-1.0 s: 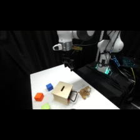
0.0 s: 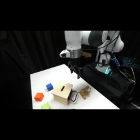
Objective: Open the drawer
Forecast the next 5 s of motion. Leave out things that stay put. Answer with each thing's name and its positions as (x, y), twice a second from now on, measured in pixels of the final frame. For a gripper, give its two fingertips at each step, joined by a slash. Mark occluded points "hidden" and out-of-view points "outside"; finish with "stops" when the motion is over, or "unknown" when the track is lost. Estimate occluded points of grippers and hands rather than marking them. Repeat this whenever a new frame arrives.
wooden drawer with red front and black handle: (65, 94) (65, 94) (65, 94) (65, 94) (65, 94) (65, 94) (65, 94) (65, 94) (69, 95) (73, 97) (77, 98)
black robot gripper: (72, 73)/(78, 78) (75, 80)/(84, 87) (75, 86)/(85, 93) (74, 90)/(84, 96) (72, 93)/(82, 99) (72, 95)/(82, 101) (73, 97)/(82, 102) (74, 98)/(84, 103) (78, 100)/(88, 106) (83, 102)/(93, 108) (87, 104)/(98, 111)

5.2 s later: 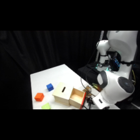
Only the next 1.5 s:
black robot gripper: (89, 105)/(100, 112) (88, 103)/(100, 110) (87, 93)/(100, 101) (85, 87)/(97, 94)

